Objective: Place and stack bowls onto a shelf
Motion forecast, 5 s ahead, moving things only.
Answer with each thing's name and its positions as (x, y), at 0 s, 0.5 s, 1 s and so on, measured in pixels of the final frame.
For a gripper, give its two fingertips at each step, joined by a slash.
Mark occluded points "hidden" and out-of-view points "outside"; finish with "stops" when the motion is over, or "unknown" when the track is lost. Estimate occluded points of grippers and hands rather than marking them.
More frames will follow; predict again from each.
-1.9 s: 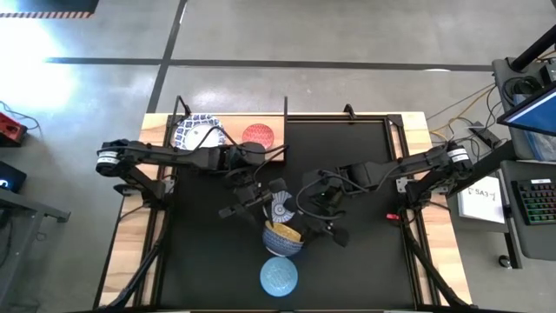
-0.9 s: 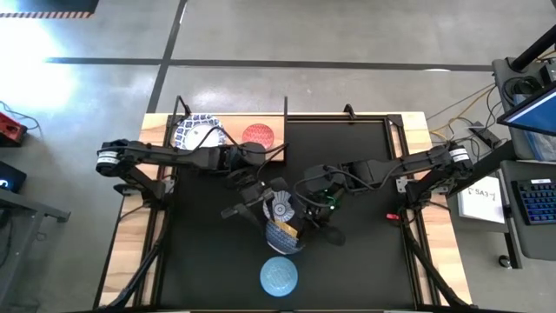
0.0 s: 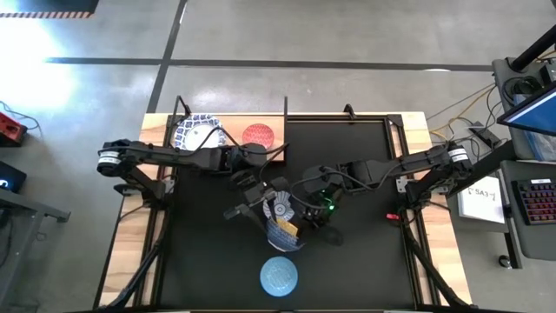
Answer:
blue bowl with yellow interior: (284, 233) (284, 231) (285, 228) (287, 224) (284, 199) (271, 154) (258, 132) (257, 134) stops
left gripper: (268, 236)/(276, 225) (267, 236)/(270, 231) (267, 235)/(270, 230) (268, 232)/(271, 227) (268, 208)/(271, 203) (263, 168)/(266, 164) (254, 147)/(258, 144) (254, 148)/(257, 145) (254, 152)/(258, 147) (252, 155)/(260, 147) (247, 165)/(256, 155)
right gripper: (298, 244)/(295, 239) (299, 243)/(295, 237) (303, 235)/(295, 231) (309, 222)/(299, 218) (320, 197)/(312, 185) (327, 181)/(320, 170) (326, 172)/(319, 159) (321, 172)/(314, 160) (320, 174)/(313, 161) (315, 181)/(310, 168) (303, 194)/(300, 180)

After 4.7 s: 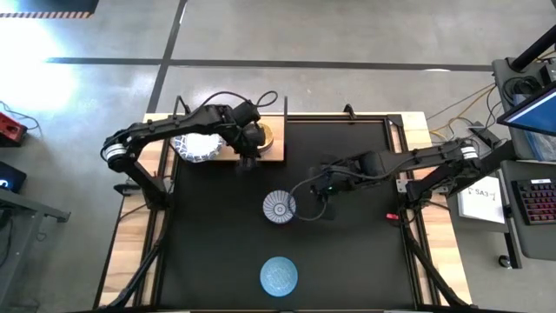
pink bowl with striped interior: (279, 207) (279, 207) (278, 205) (278, 204) (278, 205) (278, 215) (266, 226) (258, 228) stops
left gripper: (251, 156)/(261, 147) (245, 172)/(253, 161) (247, 181)/(252, 170) (252, 183)/(255, 172) (252, 183)/(255, 172) (240, 197)/(249, 187) (235, 219)/(245, 208) (237, 231)/(247, 221) (240, 234)/(246, 228) stops
right gripper: (313, 183)/(308, 171) (297, 201)/(295, 186) (287, 208)/(288, 191) (281, 206)/(286, 190) (280, 201)/(283, 191) (277, 209)/(279, 203) (276, 229)/(274, 224) (272, 233)/(269, 228) (270, 235)/(267, 230) (271, 235)/(266, 231) (280, 228)/(271, 222)

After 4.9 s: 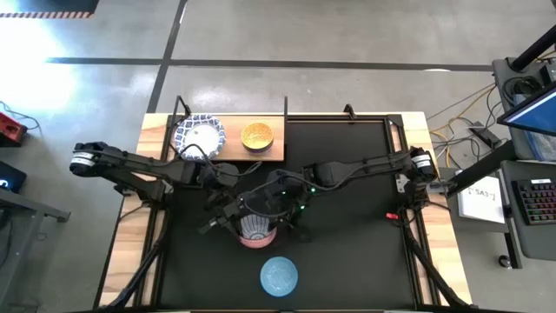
pink bowl with striped interior: (258, 231) (261, 210) (259, 175) (257, 140) (255, 134) stops
bowl with light blue interior: (279, 276) (279, 276) (279, 276) (279, 276) (279, 276) (279, 276) (279, 276) (279, 276) (279, 276) (279, 276) (280, 263)
left gripper: (240, 238)/(243, 234) (245, 221)/(248, 217) (247, 188)/(251, 183) (250, 154)/(253, 150) (249, 148)/(252, 144) (244, 150)/(253, 144) (242, 164)/(251, 158) (238, 187)/(248, 179) (236, 203)/(247, 193) (238, 205)/(250, 195) (242, 202)/(253, 192)
right gripper: (277, 234)/(268, 229) (292, 203)/(283, 194) (297, 194)/(291, 184) (303, 185)/(298, 173) (304, 183)/(300, 171) (303, 184)/(299, 172) (298, 208)/(294, 196) (295, 244)/(287, 234) (293, 270)/(283, 264) (293, 281)/(286, 275) (293, 272)/(288, 268)

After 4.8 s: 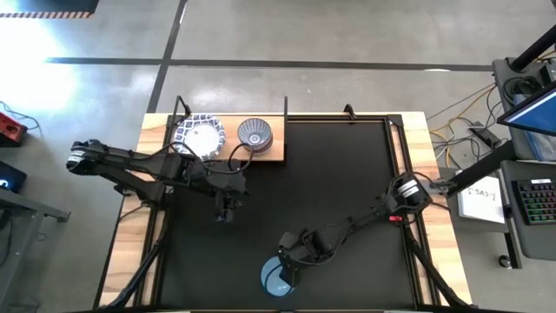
bowl with light blue interior: (279, 276) (281, 242) (283, 208) (285, 173) (275, 158) (269, 152) (267, 154) (266, 154) (262, 143) (256, 129) (255, 130)
left gripper: (240, 206)/(251, 196) (246, 197)/(257, 187) (252, 187)/(262, 178) (258, 178)/(268, 169) (260, 174)/(271, 157) (256, 167)/(263, 150) (250, 166)/(256, 158) (250, 168)/(255, 162) (250, 159)/(255, 153) (244, 140)/(250, 135) (244, 140)/(249, 135)
right gripper: (293, 288)/(288, 282) (292, 250)/(288, 247) (292, 211)/(289, 213) (292, 173)/(289, 178) (285, 160)/(281, 166) (281, 155)/(277, 160) (282, 155)/(275, 160) (287, 152)/(277, 160) (298, 158)/(290, 163) (313, 169)/(307, 161) (322, 177)/(316, 168)

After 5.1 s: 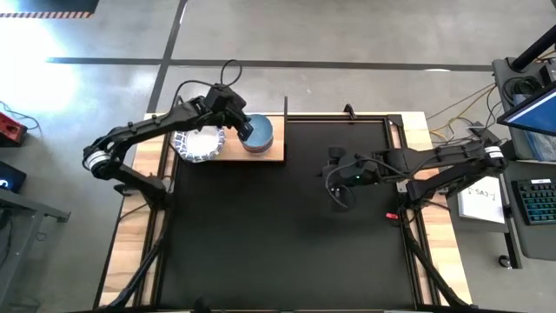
left gripper: (244, 141)/(249, 136) (242, 140)/(248, 135) (240, 139)/(247, 134) (239, 140)/(246, 135) (246, 150)/(248, 142) (236, 154)/(235, 145) (229, 156)/(227, 147) (229, 160)/(227, 151) (232, 165)/(231, 156) (238, 170)/(236, 162) (239, 172)/(237, 163)
right gripper: (323, 178)/(317, 170) (324, 186)/(318, 177) (324, 195)/(318, 184) (326, 201)/(320, 188) (331, 200)/(324, 187) (336, 192)/(333, 180) (341, 185)/(341, 175) (345, 182)/(345, 173) stops

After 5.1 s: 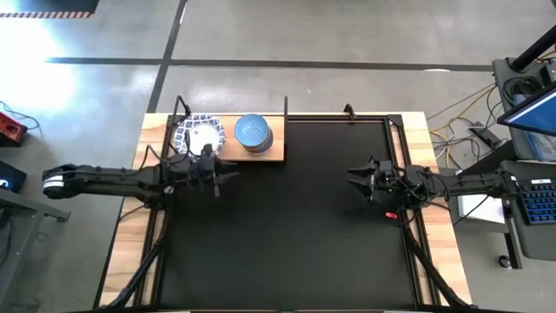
left gripper: (240, 173)/(237, 163) (232, 175)/(230, 165) (225, 175)/(223, 165) stops

